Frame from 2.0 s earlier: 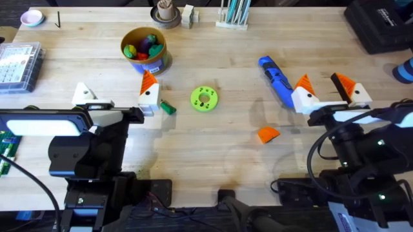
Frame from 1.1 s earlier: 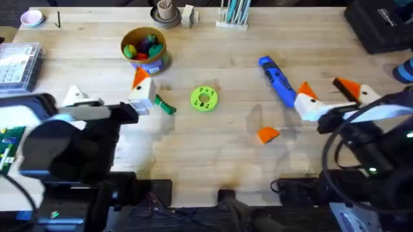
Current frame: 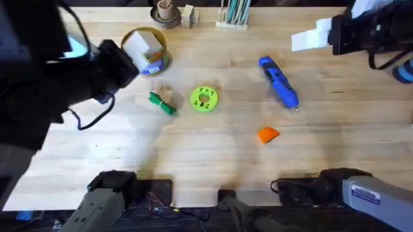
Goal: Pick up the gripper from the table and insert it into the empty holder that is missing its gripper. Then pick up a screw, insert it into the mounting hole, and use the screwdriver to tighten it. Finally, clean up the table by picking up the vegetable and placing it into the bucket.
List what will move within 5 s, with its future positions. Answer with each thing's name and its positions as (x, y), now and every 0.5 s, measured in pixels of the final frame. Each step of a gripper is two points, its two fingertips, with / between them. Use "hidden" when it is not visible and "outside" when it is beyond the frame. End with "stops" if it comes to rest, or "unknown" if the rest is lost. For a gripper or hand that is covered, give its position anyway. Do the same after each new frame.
left gripper: (90, 61)/(154, 49) (134, 112)/(179, 93) (146, 111)/(173, 102) (136, 94)/(174, 84) (123, 78)/(175, 68) (112, 63)/(177, 54) (102, 47)/(178, 39) (94, 22)/(179, 23) (98, 22)/(181, 32) (109, 39)/(184, 52) (118, 56)/(186, 67)

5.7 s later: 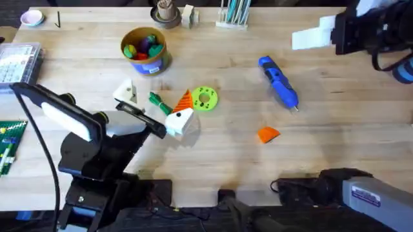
left gripper: (130, 79)/(188, 89) (135, 79)/(193, 93) (139, 79)/(197, 96) (156, 84)/(208, 114) (167, 88)/(214, 127) stops

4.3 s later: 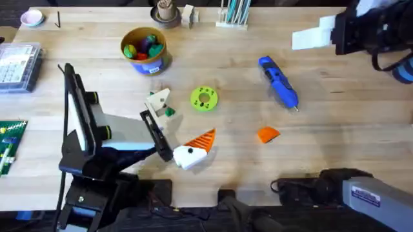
right gripper: (301, 51)/(317, 35) (301, 51)/(317, 35) (301, 51)/(317, 35) (297, 55)/(313, 40) (283, 72)/(297, 56) (268, 92)/(280, 77) (267, 112)/(279, 97) (263, 132)/(273, 117) (261, 140)/(269, 126) (262, 140)/(268, 129) (263, 130)/(268, 121)

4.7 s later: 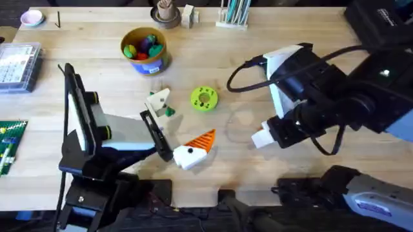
orange gripper finger piece: hidden hidden hidden (254, 89) (247, 75) (234, 67) (219, 66) (215, 67) (213, 62) (212, 61) (212, 64)
right gripper: (262, 140)/(268, 130) (263, 124)/(268, 116) (264, 107)/(268, 103) (262, 90)/(265, 89) (254, 74)/(257, 76) (242, 62)/(245, 66) (229, 58)/(231, 64) (225, 59)/(228, 65) (224, 54)/(227, 61) (223, 53)/(226, 59) (224, 56)/(227, 63)

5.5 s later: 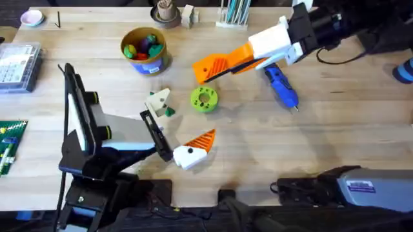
orange gripper finger piece: (212, 68) (200, 80) (188, 92) (180, 94) (174, 94) (171, 96) (168, 98) (164, 96) (160, 93) stops
left gripper: (168, 89)/(215, 128) (168, 89)/(215, 128) (168, 88)/(214, 127) (164, 86)/(212, 123) (160, 85)/(211, 121) (162, 85)/(212, 124) (163, 85)/(213, 126) (159, 84)/(210, 120) (154, 82)/(207, 114) (152, 82)/(205, 111) (150, 82)/(204, 109)
right gripper: (225, 60)/(227, 66) (211, 71)/(214, 77) (197, 83)/(200, 88) (189, 85)/(192, 90) (183, 85)/(186, 90) (178, 86)/(181, 92) (173, 87)/(177, 92) (168, 84)/(172, 90) (164, 81)/(168, 88) (161, 81)/(166, 87) (160, 81)/(165, 87)

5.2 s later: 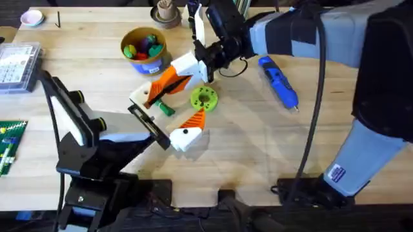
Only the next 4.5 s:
orange gripper finger piece: (157, 92) (168, 95) (175, 101) (187, 112) stops
left gripper: (150, 82)/(203, 108) (186, 88)/(212, 119) (195, 96)/(215, 132) (208, 114)/(220, 158) stops
right gripper: (159, 81)/(165, 87) (163, 78)/(176, 84) (178, 70)/(189, 78) (213, 66)/(228, 64) (222, 69)/(237, 65) (225, 71)/(240, 67) (224, 76)/(240, 71) (223, 81)/(238, 76) (222, 87)/(237, 80) (222, 88)/(236, 81)

